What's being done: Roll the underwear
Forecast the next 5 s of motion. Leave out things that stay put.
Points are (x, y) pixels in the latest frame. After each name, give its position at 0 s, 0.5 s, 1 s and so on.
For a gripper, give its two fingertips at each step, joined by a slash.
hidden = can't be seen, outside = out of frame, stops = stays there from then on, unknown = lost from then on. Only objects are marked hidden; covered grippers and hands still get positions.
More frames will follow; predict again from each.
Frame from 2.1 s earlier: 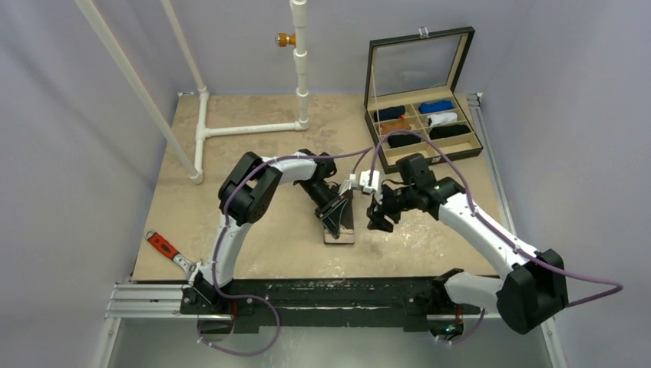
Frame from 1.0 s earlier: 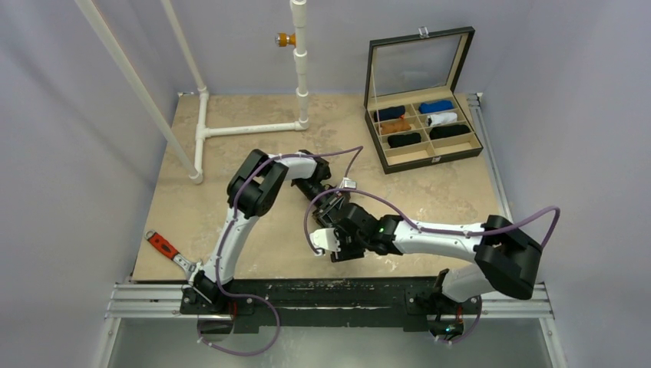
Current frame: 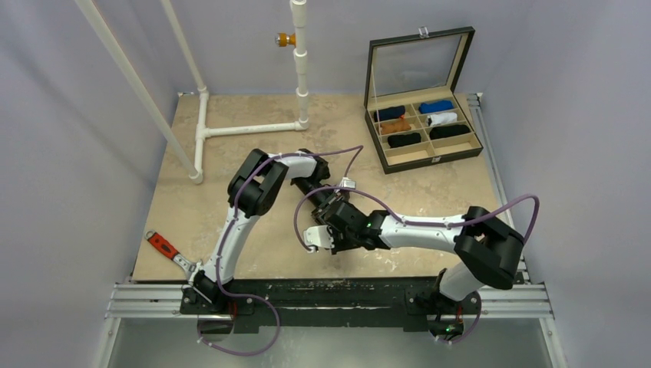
robot's left gripper: (337, 237)/(338, 237) (330, 233)/(335, 232) (306, 218)/(313, 223) (261, 205)/(272, 213) (276, 218)/(282, 236) (316, 236)/(316, 258) (324, 236)/(324, 257) (326, 246)/(326, 247) (330, 248)/(330, 250) (331, 239)/(332, 241) (334, 231)/(334, 232)
robot's right gripper: (341, 241)/(341, 241) (338, 250)/(338, 250) (338, 256)/(338, 256) (338, 251)/(338, 251) (336, 247)/(336, 247) (335, 248)/(335, 248) (335, 248)/(335, 248) (336, 247)/(336, 247) (346, 231)/(345, 227) (369, 214)/(369, 208) (376, 206)/(379, 196)

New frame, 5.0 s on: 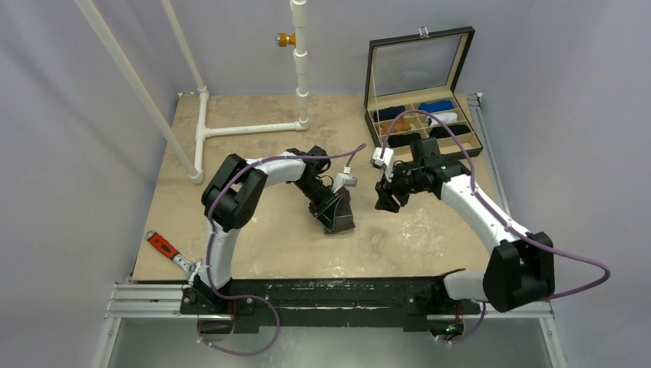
dark grey underwear: (335, 212) (330, 214) (330, 215) (329, 215) (326, 219) (322, 230) (320, 239) (319, 247) (335, 249) (336, 242) (336, 242)
robot's left gripper: (334, 230)/(334, 231) (335, 232)/(336, 232) (334, 232)/(335, 232) (334, 233)/(334, 232) (324, 227)/(329, 228) (298, 211)/(306, 216) (251, 200)/(263, 207) (235, 201)/(249, 209) (252, 198)/(263, 210) (309, 222)/(312, 241) (330, 231)/(332, 258)
robot's right gripper: (374, 207)/(378, 196) (352, 226)/(353, 207) (347, 235)/(345, 217) (342, 228)/(342, 227) (337, 236)/(337, 234) (332, 243)/(332, 242) (326, 249)/(326, 248) (327, 256)/(327, 256) (344, 258)/(344, 258) (342, 250)/(343, 250) (341, 248)/(341, 248)

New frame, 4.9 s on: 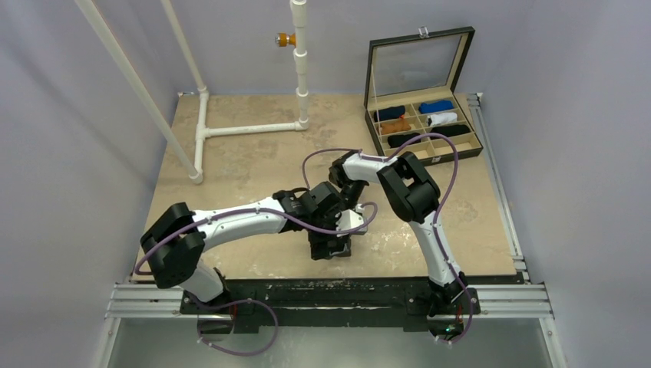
dark grey underwear: (336, 242) (336, 242) (337, 240) (339, 237) (342, 235) (347, 235) (351, 226) stops
robot's left gripper: (330, 231)/(332, 257) (326, 236)/(329, 261) (329, 244)/(330, 247) (331, 244)/(331, 248) (336, 240)/(336, 244) (339, 240)/(339, 243) (345, 235)/(345, 237) stops
robot's right gripper: (341, 248)/(341, 248) (342, 247)/(342, 246) (342, 247)/(342, 247) (343, 243)/(346, 241) (353, 226)/(355, 223) (373, 204)/(375, 200) (389, 199)/(393, 191) (383, 208)/(389, 193) (361, 228)/(363, 208) (356, 238)/(355, 218) (353, 232)/(353, 228)

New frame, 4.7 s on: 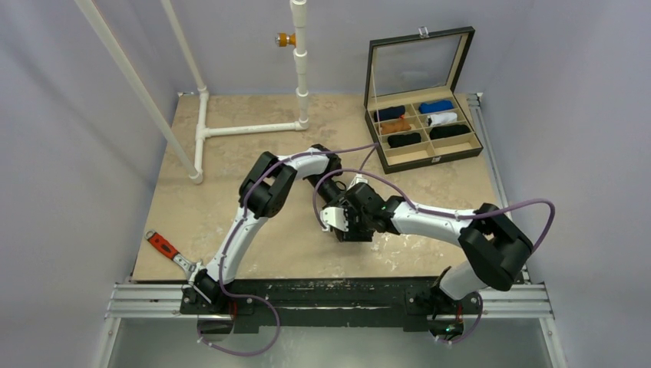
robot's left gripper: (346, 234)/(346, 234) (344, 234)/(345, 234) (333, 225)/(337, 226) (317, 205)/(325, 207) (285, 189)/(295, 193) (292, 196)/(301, 212) (328, 216)/(330, 240) (337, 213)/(339, 242) (339, 220)/(340, 244) (342, 230)/(342, 235) (350, 228)/(350, 233)
robot's right gripper: (354, 237)/(354, 224) (353, 233)/(353, 228) (350, 233)/(350, 229) (350, 235)/(350, 231) (350, 232)/(350, 228) (348, 230)/(348, 228) (347, 236)/(348, 235) (347, 236)/(348, 236) (348, 236)/(348, 235) (350, 237)/(350, 236) (360, 228)/(361, 225)

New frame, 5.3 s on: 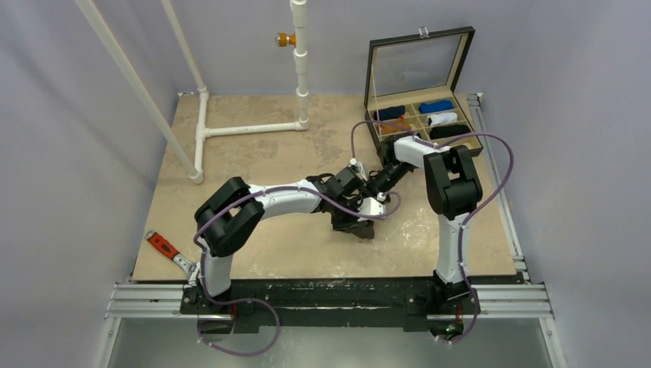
dark grey underwear: (356, 228) (358, 225) (359, 221) (357, 223) (356, 226) (356, 226) (355, 227) (353, 227) (353, 227) (362, 219) (387, 200)
robot's left gripper: (351, 227)/(351, 232) (352, 225)/(352, 230) (353, 224)/(354, 227) (350, 229)/(352, 230) (349, 232)/(351, 232) (349, 233)/(351, 233) (348, 235)/(350, 235) (347, 236)/(349, 236) (346, 234)/(349, 233) (344, 217)/(350, 217) (343, 187)/(352, 190)
robot's right gripper: (366, 223)/(367, 218) (391, 214)/(395, 207) (401, 211)/(408, 200) (386, 220)/(392, 202) (366, 233)/(369, 211) (361, 240)/(362, 218) (359, 241)/(360, 222) (357, 236)/(358, 229) (358, 234)/(358, 230) (365, 228)/(365, 224) (396, 214)/(397, 210)

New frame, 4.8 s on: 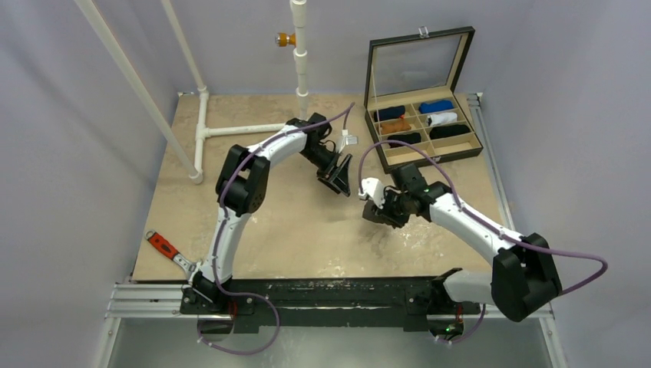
dark grey underwear: (379, 213) (403, 171) (406, 150) (408, 146) (409, 153) (400, 160) (395, 161) (369, 171) (342, 189) (355, 192) (398, 185)
black compartment box with glass lid: (421, 102) (421, 102) (421, 102) (421, 102) (421, 102) (421, 102) (421, 102) (408, 118) (389, 137) (384, 144) (384, 144)
robot's left gripper: (342, 193)/(351, 195) (339, 185)/(350, 189) (330, 192)/(340, 198) (328, 193)/(338, 201) (327, 193)/(337, 201) (317, 188)/(328, 194) (311, 191)/(322, 197) (305, 190)/(315, 197) (282, 188)/(295, 201) (273, 188)/(288, 203) (273, 188)/(287, 203)
robot's right gripper: (386, 221)/(387, 217) (411, 181)/(413, 177) (412, 148)/(414, 145) (415, 150)/(417, 147) (415, 154)/(416, 150) (397, 160)/(398, 156) (392, 160)/(393, 156) (371, 175)/(372, 171) (346, 199)/(346, 194) (355, 203)/(355, 199) (417, 189)/(418, 184)

